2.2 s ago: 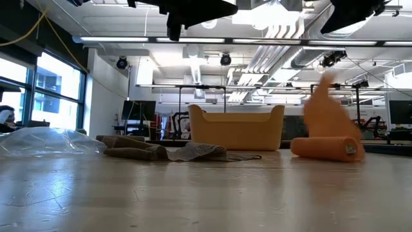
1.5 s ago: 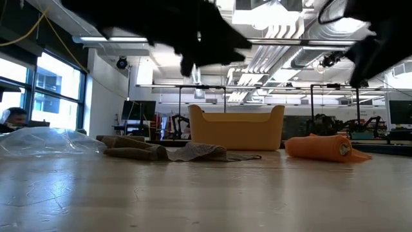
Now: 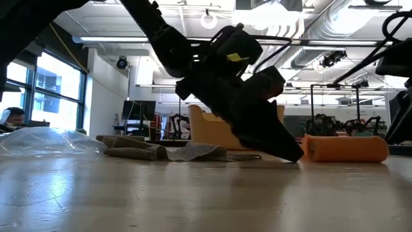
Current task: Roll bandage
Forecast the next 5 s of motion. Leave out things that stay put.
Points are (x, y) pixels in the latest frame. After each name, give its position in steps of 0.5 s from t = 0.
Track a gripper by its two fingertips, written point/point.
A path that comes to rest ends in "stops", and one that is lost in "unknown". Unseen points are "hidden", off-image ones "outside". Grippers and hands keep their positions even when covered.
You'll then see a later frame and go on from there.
orange bandage roll: (345, 149) (345, 149) (348, 148) (351, 134) (312, 79) (299, 68) (329, 60) (316, 85) (302, 95) (286, 84) (271, 73)
robot's left gripper: (298, 159)/(301, 156) (311, 153)/(318, 154) (317, 146)/(327, 145) (348, 112)/(350, 112) (316, 1)/(316, 1) outside outside outside outside outside outside
robot's right gripper: (394, 140)/(387, 141) (394, 141)/(390, 143) (390, 153)/(387, 152) (394, 143)/(388, 144) outside outside outside outside outside outside (368, 173)/(340, 165)

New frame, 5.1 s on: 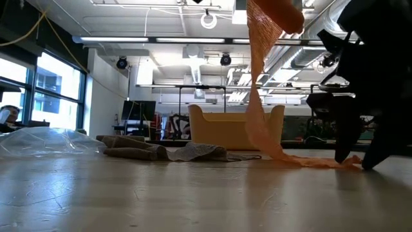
orange bandage roll: (268, 71) (289, 72) (328, 74) (331, 73) (333, 72) (331, 70) (312, 63) (303, 49) (322, 38) (334, 49) (345, 69)
robot's left gripper: outside (256, 0)/(257, 0) (255, 39)/(256, 38) (243, 18)/(243, 18) outside (259, 89)/(260, 88) (264, 81)/(264, 80) (275, 57)/(276, 56) outside outside outside
robot's right gripper: (359, 174)/(338, 168) outside outside outside outside outside outside outside (296, 33)/(296, 33) (315, 108)/(312, 107) (357, 85)/(343, 84)

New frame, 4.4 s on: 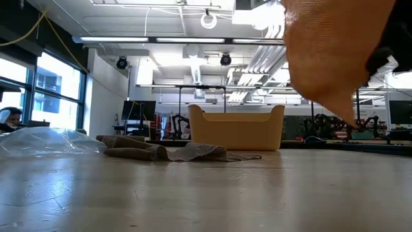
orange bandage roll: (332, 45) (343, 65) (354, 85) (328, 116) (276, 145) (265, 145) (275, 113) (290, 73) (303, 48) (316, 27) (310, 33)
robot's left gripper: outside outside outside outside (248, 107)/(249, 107) (242, 110)/(242, 109) (243, 108)/(244, 108) (252, 86)/(253, 85) (294, 33)/(295, 32) outside (296, 8)/(296, 7)
robot's right gripper: (306, 97)/(305, 97) (344, 98)/(331, 96) outside outside outside (403, 200)/(355, 190) (363, 186)/(362, 186) outside outside (295, 64)/(295, 64) (304, 98)/(304, 98)

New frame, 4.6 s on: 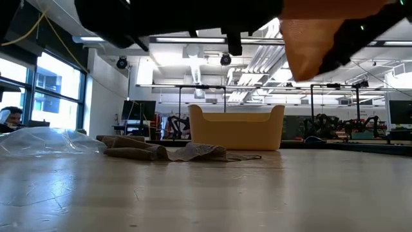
orange bandage roll: (319, 23) (308, 36) (297, 50) (286, 63) (291, 70) (294, 40) (303, 29) (299, 58) (277, 110) (258, 143) (259, 140)
robot's left gripper: outside (294, 8)/(295, 7) (289, 20)/(290, 19) (282, 41)/(282, 40) (287, 37)/(287, 36) outside outside outside (256, 115)/(257, 114) (250, 133)/(251, 133) (252, 126)/(252, 126)
robot's right gripper: (296, 81)/(296, 81) (306, 99)/(306, 99) (323, 103)/(320, 109) (389, 93)/(374, 103) (374, 13)/(355, 28) (353, 43)/(326, 43) (347, 62)/(319, 47) outside outside/(410, 81) (300, 154)/(277, 145) (273, 181)/(269, 178)

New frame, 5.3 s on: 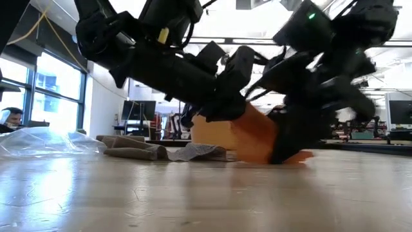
orange bandage roll: (260, 137) (293, 104) (325, 20) (346, 14) (338, 20) (320, 19) (323, 46) (311, 8) (293, 2) hidden hidden
robot's left gripper: (256, 112)/(256, 112) (260, 96)/(261, 95) (300, 9)/(301, 7) outside outside outside outside outside outside (287, 7)/(288, 5) outside
robot's right gripper: (295, 182)/(294, 182) (361, 75)/(361, 75) outside (311, 37)/(311, 37) (305, 55)/(305, 55) (287, 50)/(287, 51) (305, 122)/(292, 131) (341, 84)/(329, 97) outside/(405, 9) (393, 4)/(358, 25) outside/(382, 39)

